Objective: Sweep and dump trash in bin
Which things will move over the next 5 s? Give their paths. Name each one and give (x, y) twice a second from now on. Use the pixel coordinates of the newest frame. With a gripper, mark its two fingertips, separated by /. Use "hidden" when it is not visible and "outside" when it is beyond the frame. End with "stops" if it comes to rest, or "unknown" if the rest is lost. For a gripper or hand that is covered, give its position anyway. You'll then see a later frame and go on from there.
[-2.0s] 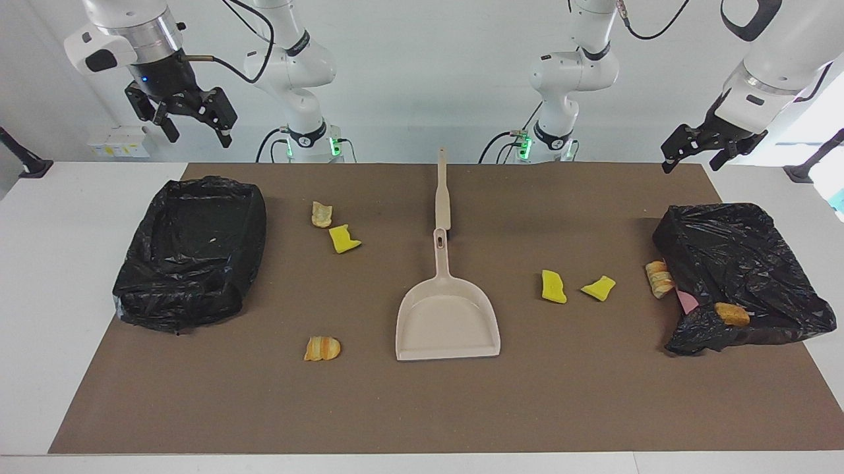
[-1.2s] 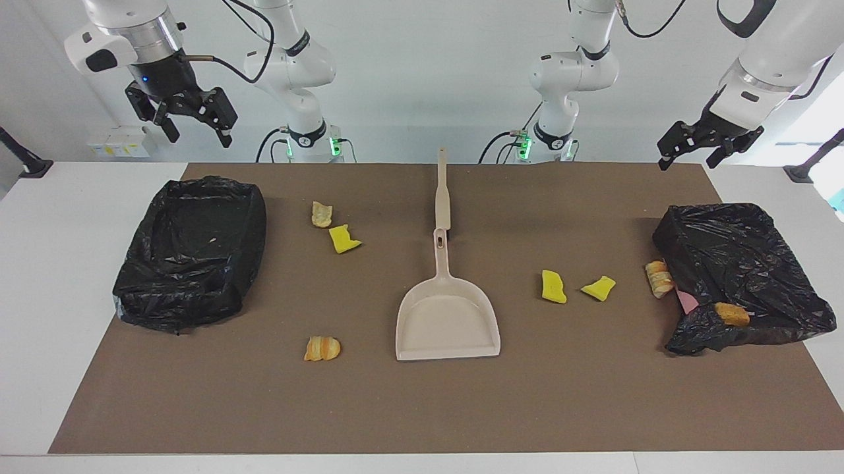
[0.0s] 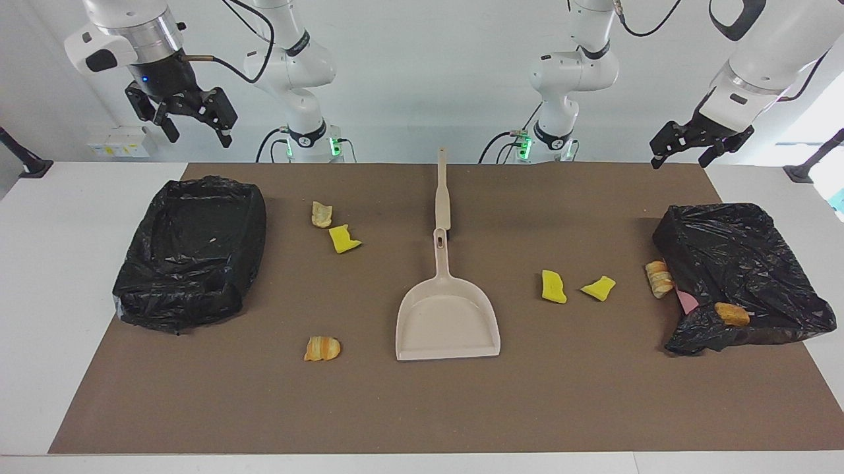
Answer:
beige hand brush: (442, 196) (442, 196) (442, 196) (442, 196) hidden hidden hidden hidden hidden (485, 220) (502, 218)
robot's left gripper: (658, 165)/(702, 163) (649, 166)/(692, 165) (614, 186)/(655, 188) (560, 193)/(599, 200) (482, 186)/(517, 194) (433, 171)/(464, 177) (423, 165)/(453, 170) (430, 172)/(450, 173) (446, 180)/(454, 180) (472, 190)/(480, 190) (503, 189)/(512, 190)
robot's right gripper: (177, 139)/(226, 144) (177, 138)/(226, 143) (184, 146)/(233, 151) (257, 195)/(304, 199) (350, 251)/(392, 256) (406, 275)/(445, 277) (424, 277)/(461, 273) (423, 272)/(458, 267) (425, 269)/(457, 264) (431, 267)/(443, 264) (424, 265)/(436, 262)

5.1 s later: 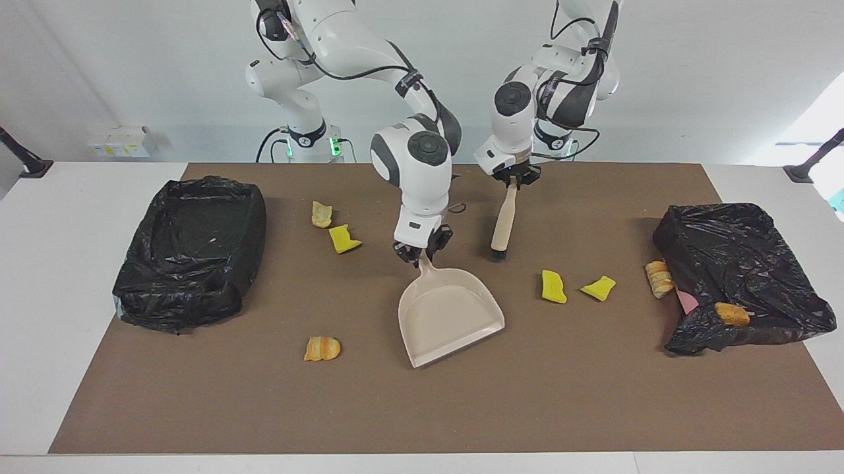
beige dustpan: (446, 305) (426, 288) (420, 273) (420, 269) stops
beige hand brush: (505, 217) (548, 228) (606, 246) (629, 247) (640, 243) (624, 248) (626, 254) (657, 255) (635, 278) (585, 278) (518, 259)
yellow sponge chunk: (553, 286) (553, 286) (553, 286) (553, 286) (553, 286) (553, 286) (553, 286) (553, 286) (551, 286) (522, 284) (463, 281)
yellow sponge wedge: (599, 287) (599, 287) (599, 287) (599, 287) (599, 287) (595, 289) (590, 290) (587, 291) (584, 291) (545, 291) (480, 281)
striped bread chunk: (658, 278) (658, 278) (658, 278) (658, 278) (659, 279) (642, 287) (624, 294) (616, 296) (613, 296) (566, 293) (498, 277)
robot's left gripper: (508, 187)/(517, 188) (545, 193)/(555, 194) (594, 213)/(604, 212) (637, 218)/(647, 217) (631, 209)/(641, 207) (604, 223)/(613, 221) (589, 223)/(599, 221) (635, 226)/(644, 225) (620, 248)/(630, 248) (576, 244)/(586, 245) (510, 228)/(519, 229)
robot's right gripper: (416, 265)/(428, 261) (378, 263)/(385, 253) (377, 264)/(379, 253) stops

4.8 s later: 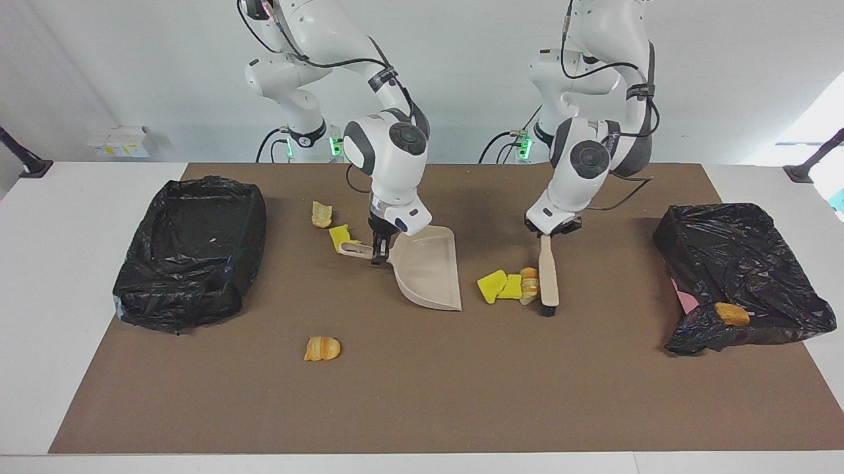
beige dustpan: (418, 266) (418, 266) (418, 266) (414, 268) (380, 265) (299, 254) (223, 232) (182, 216) (155, 206) (146, 199) (135, 190)
beige hand brush: (547, 269) (476, 246) (464, 243) (504, 246) (479, 216) (463, 210) stops
yellow sponge chunk: (492, 284) (421, 276) (409, 276) (407, 279) (367, 274) (282, 264) (206, 245) (168, 229) (148, 219) (160, 219) (178, 226)
yellow sponge wedge: (510, 287) (438, 273) (414, 263) (412, 264) (376, 260) (298, 249) (223, 229) (183, 213) (165, 205) (190, 211) (198, 215)
striped bread chunk: (529, 284) (455, 267) (426, 247) (425, 248) (396, 245) (324, 233) (253, 213) (210, 199) (190, 192) (217, 201) (226, 207)
robot's left gripper: (538, 236)/(548, 236) (469, 216)/(478, 218) (452, 211)/(461, 212) (493, 219)/(501, 218) (466, 189)/(474, 188) (450, 186)/(458, 186) (451, 197)/(478, 194) (500, 232)/(532, 230) (562, 255)/(596, 251) (627, 239)/(664, 236) (653, 207)/(696, 206)
robot's right gripper: (376, 263)/(376, 253) (375, 263)/(375, 253) (374, 263)/(375, 253) (373, 263)/(374, 253) (331, 253)/(335, 243) (247, 240)/(255, 230) (165, 223)/(174, 212) (118, 205)/(124, 195) (97, 192)/(101, 182) (92, 181)/(96, 170) (82, 166)/(85, 154)

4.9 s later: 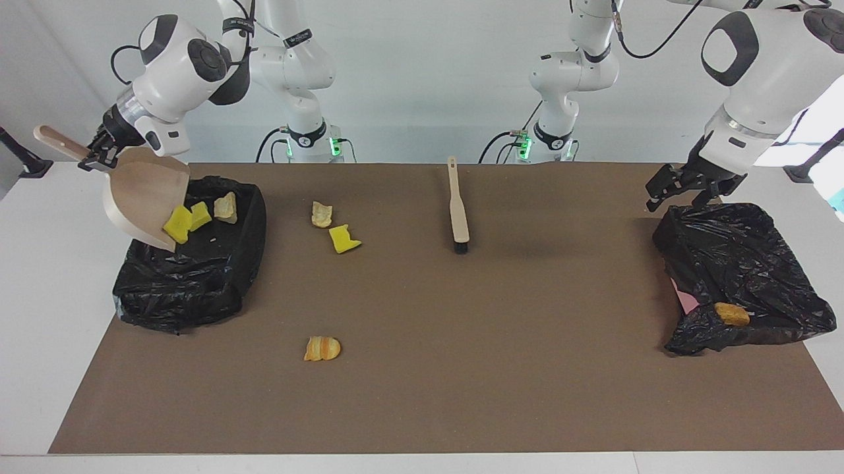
beige dustpan: (136, 192) (133, 178) (174, 201) (257, 265) (343, 321) (413, 329) (455, 328) (464, 329) (471, 330) stops
robot's left gripper: (653, 208)/(695, 207) (652, 199)/(696, 200) (646, 184)/(692, 186) (654, 182)/(699, 183) stops
robot's right gripper: (84, 167)/(87, 155) (80, 146)/(85, 134) (119, 173)/(125, 162) (197, 224)/(210, 216) (308, 269)/(324, 265) (403, 275)/(418, 275) (448, 281)/(462, 282) (459, 283)/(472, 283) (458, 286)/(472, 286) (455, 276)/(487, 274) (434, 220)/(476, 219)

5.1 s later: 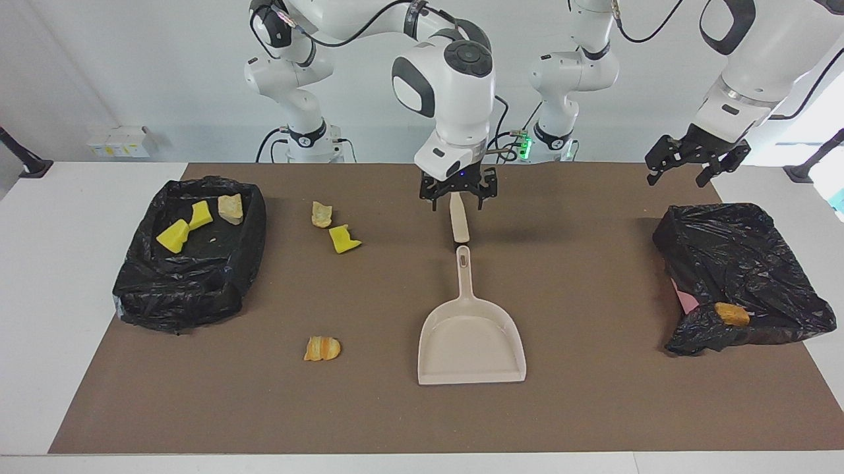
beige dustpan: (471, 332) (471, 332) (471, 332) (471, 332) (471, 332) (471, 332) (471, 332) (470, 332) (470, 332) (495, 320) (522, 304)
beige hand brush: (458, 208) (458, 208) (458, 208) (458, 208) (458, 208) (430, 197) (367, 189) (323, 178) (327, 184) (354, 212) (389, 238)
pale bread scrap: (320, 213) (320, 213) (320, 213) (320, 213) (320, 213) (320, 213) (320, 213) (320, 213) (322, 216) (349, 249) (385, 284)
notched yellow sponge piece: (344, 238) (344, 238) (344, 238) (344, 238) (344, 238) (344, 238) (344, 238) (344, 238) (344, 238) (371, 255) (408, 273)
robot's left gripper: (653, 182)/(699, 183) (642, 183)/(688, 185) (604, 209)/(650, 211) (544, 242)/(588, 246) (477, 269)/(516, 272) (461, 273)/(499, 277) (456, 278)/(489, 280) (460, 279)/(481, 281) (464, 279)/(476, 280) (478, 274)/(491, 276) (543, 247)/(555, 252)
robot's right gripper: (436, 208)/(477, 207) (436, 177)/(471, 175) (438, 176)/(469, 175) (438, 180)/(466, 179) (451, 181)/(461, 181) (440, 167)/(449, 168) (379, 159)/(386, 163) (348, 148)/(354, 154) (349, 157)/(355, 163) (362, 182)/(369, 186) (400, 209)/(408, 212)

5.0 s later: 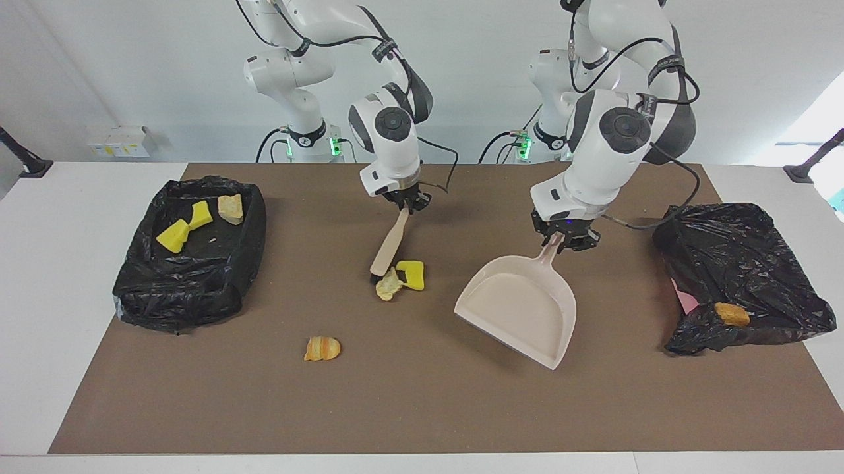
beige dustpan: (522, 302) (519, 271) (499, 266) (480, 267) (469, 266) (461, 264) (461, 264) (460, 264) (462, 268) (498, 275) (557, 271)
beige hand brush: (392, 238) (388, 249) (329, 281) (273, 316) (281, 325) (336, 311) (385, 281) (417, 255) (412, 240) (417, 223) (437, 194)
pale bread scrap: (389, 284) (407, 291) (402, 286) (402, 286) (402, 286) (406, 281) (417, 266) (431, 252) (440, 248) (474, 256) (529, 250)
notched yellow sponge piece: (411, 274) (432, 281) (429, 282) (429, 282) (428, 282) (430, 279) (439, 272) (452, 259) (462, 252) (499, 260) (555, 255)
orange striped bread slice: (322, 348) (322, 348) (322, 348) (322, 348) (330, 346) (359, 333) (404, 307) (434, 283) (444, 273) (480, 281) (535, 278)
robot's left gripper: (545, 245)/(557, 251) (563, 225)/(572, 234) (540, 232)/(547, 241) (522, 235)/(527, 245) (509, 232)/(516, 240) (498, 228)/(505, 236) (499, 228)/(505, 236) (499, 230)/(505, 238) (499, 234)/(505, 243) (543, 245)/(550, 255) (610, 239)/(618, 249)
robot's right gripper: (402, 209)/(410, 212) (389, 212)/(399, 213) (315, 243)/(326, 242) (242, 277)/(254, 275) (254, 288)/(265, 285) (320, 277)/(330, 273) (367, 250)/(376, 246) (398, 222)/(406, 218) (384, 206)/(393, 202) (395, 186)/(405, 184) (430, 158)/(439, 158)

